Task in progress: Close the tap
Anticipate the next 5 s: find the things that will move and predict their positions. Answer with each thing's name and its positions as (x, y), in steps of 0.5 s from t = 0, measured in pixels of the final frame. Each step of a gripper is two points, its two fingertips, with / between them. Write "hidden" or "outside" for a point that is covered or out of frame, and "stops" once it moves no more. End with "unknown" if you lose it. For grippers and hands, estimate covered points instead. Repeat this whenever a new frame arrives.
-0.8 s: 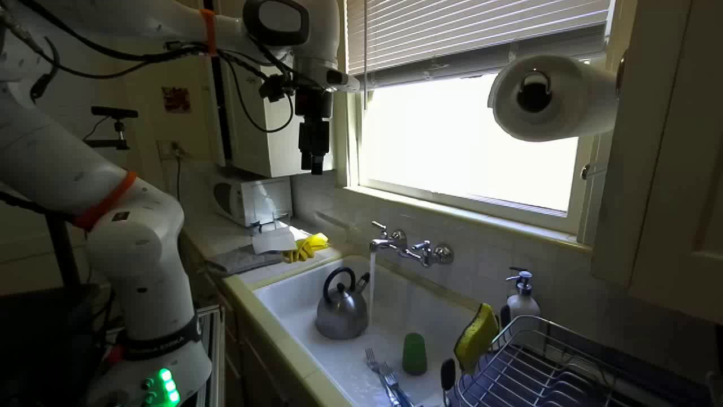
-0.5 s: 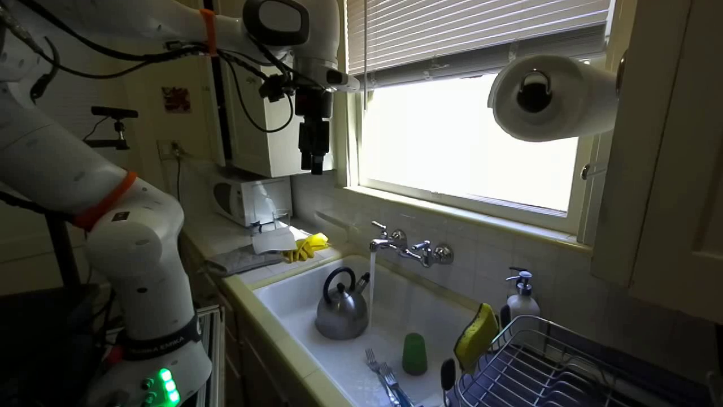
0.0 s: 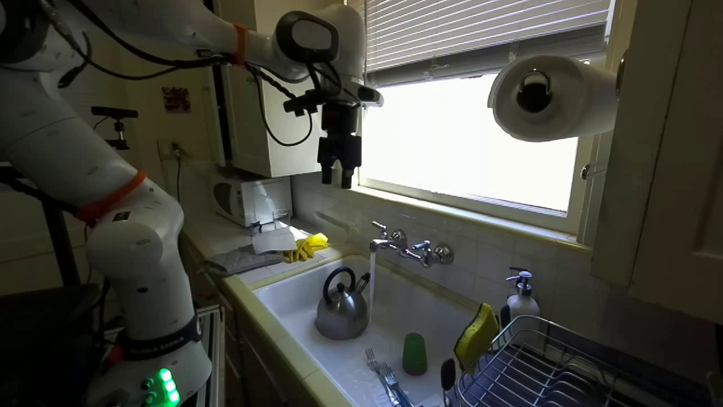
gripper: (345, 189)/(327, 185) (401, 205)/(380, 202) (416, 221)/(397, 218) (429, 223)/(406, 221) (427, 241)/(402, 234) (432, 239)/(407, 232) (436, 244)/(412, 237) (437, 259)/(413, 250) (439, 262)/(417, 251) (458, 269)/(437, 258) (467, 272)/(445, 262)

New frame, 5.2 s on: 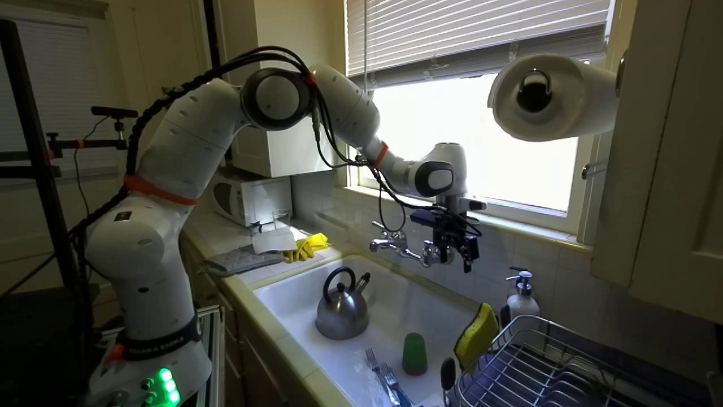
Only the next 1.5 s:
gripper: (466, 271)/(444, 262) (467, 270)/(444, 262) (461, 261)/(438, 253) (420, 237)/(395, 228)

